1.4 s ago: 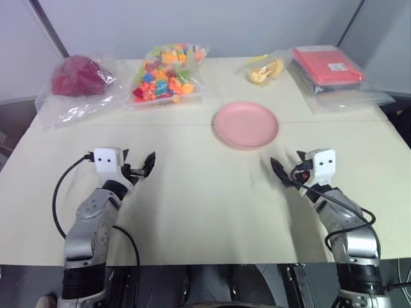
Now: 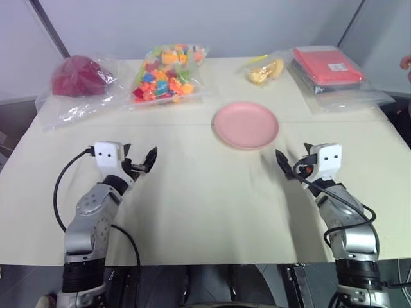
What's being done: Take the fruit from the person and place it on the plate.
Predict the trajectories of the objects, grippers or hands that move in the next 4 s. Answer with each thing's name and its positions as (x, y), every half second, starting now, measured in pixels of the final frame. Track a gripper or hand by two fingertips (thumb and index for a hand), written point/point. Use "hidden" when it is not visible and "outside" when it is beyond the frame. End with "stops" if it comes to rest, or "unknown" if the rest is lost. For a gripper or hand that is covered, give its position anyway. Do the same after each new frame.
yellow mango: hidden hidden hidden (304, 76) (309, 77) (305, 85) (270, 101) (248, 123) (242, 133)
left gripper: (156, 147)/(131, 144) (170, 143)/(147, 134) (186, 139)/(166, 123) (202, 135)/(186, 112) (201, 141)/(185, 119) (199, 143)/(182, 122) (196, 146)/(178, 127) (193, 150)/(174, 131) (191, 148)/(171, 131)
right gripper: (276, 150)/(304, 143) (286, 134)/(314, 131) (297, 116)/(327, 116) (308, 98)/(339, 101) (292, 81)/(324, 83) (279, 86)/(314, 87) (250, 106)/(278, 101) (235, 114)/(260, 105) (242, 97)/(266, 87)
person's hand: (409, 80)/(401, 66) (380, 72)/(362, 68) (346, 65)/(317, 72) (312, 58)/(272, 76) (317, 61)/(275, 79) (329, 70)/(288, 85) (377, 88)/(359, 91) (400, 100)/(396, 97) (399, 103)/(397, 99)

